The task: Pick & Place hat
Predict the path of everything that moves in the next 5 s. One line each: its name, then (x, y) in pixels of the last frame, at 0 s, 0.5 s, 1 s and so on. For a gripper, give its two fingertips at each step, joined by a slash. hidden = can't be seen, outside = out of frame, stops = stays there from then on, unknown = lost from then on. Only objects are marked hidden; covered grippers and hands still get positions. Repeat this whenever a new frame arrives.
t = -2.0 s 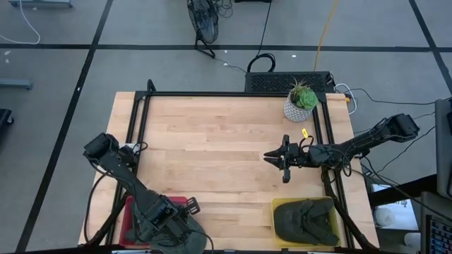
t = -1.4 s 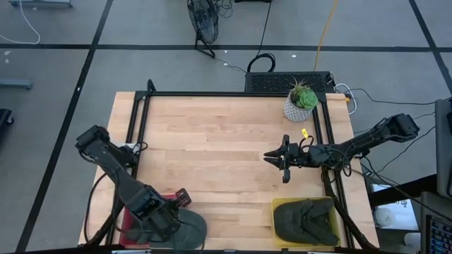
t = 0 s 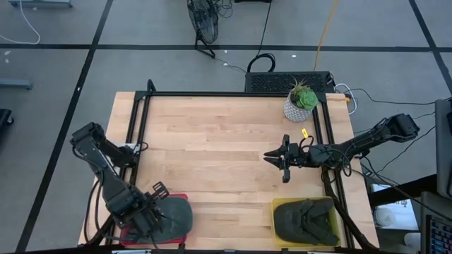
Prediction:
robot's left gripper: (147, 205)/(147, 205) (154, 209)/(154, 209) (146, 203)/(145, 204) (145, 203)/(143, 204) (157, 191)/(150, 197) (193, 212)/(190, 218) (171, 221)/(169, 226) (166, 221)/(164, 226) (168, 214)/(166, 218) (155, 217)/(153, 222) (160, 225)/(157, 230)

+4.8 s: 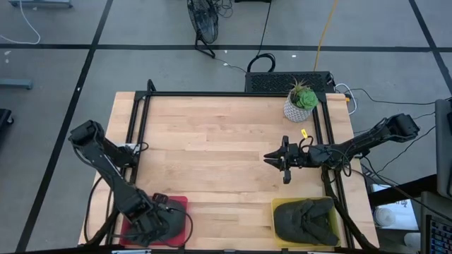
robot's left gripper: (159, 224)/(157, 229) (164, 226)/(162, 231) (151, 207)/(149, 211) (152, 204)/(150, 208) (155, 210)/(153, 214) (154, 208)/(152, 212) (151, 202)/(148, 206) (145, 195)/(143, 199) (149, 200)/(146, 204) (142, 188)/(140, 192) (161, 179)/(160, 184)

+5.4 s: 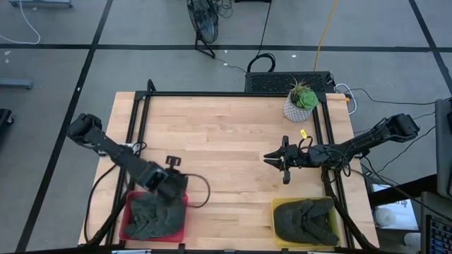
robot's left gripper: (177, 179)/(176, 183) (211, 152)/(210, 156) (208, 131)/(208, 135) (231, 136)/(230, 140) (230, 129)/(230, 134) (225, 127)/(225, 130) (218, 128)/(218, 129) (192, 126)/(192, 127) (179, 129)/(179, 129) (176, 134)/(176, 134) (178, 143)/(178, 143)
robot's right gripper: (263, 159)/(263, 156) (262, 161)/(263, 158) (262, 158)/(263, 156) (263, 157)/(263, 155) (262, 141)/(262, 139) (264, 135)/(264, 135) (264, 126)/(264, 126) (273, 126)/(273, 126) (285, 130)/(285, 130) (290, 134)/(290, 134) (285, 140)/(285, 140)

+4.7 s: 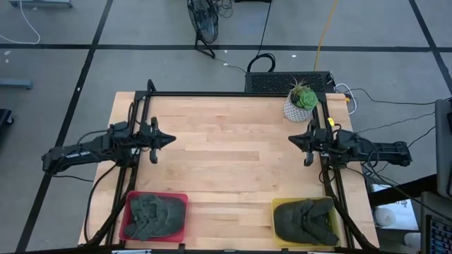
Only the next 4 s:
robot's left gripper: (177, 138)/(177, 138) (178, 145)/(178, 145) (179, 147)/(179, 147) (179, 149)/(179, 149) stops
robot's right gripper: (288, 137)/(288, 137) (283, 141)/(283, 141) (282, 143)/(282, 143) (281, 149)/(281, 149) stops

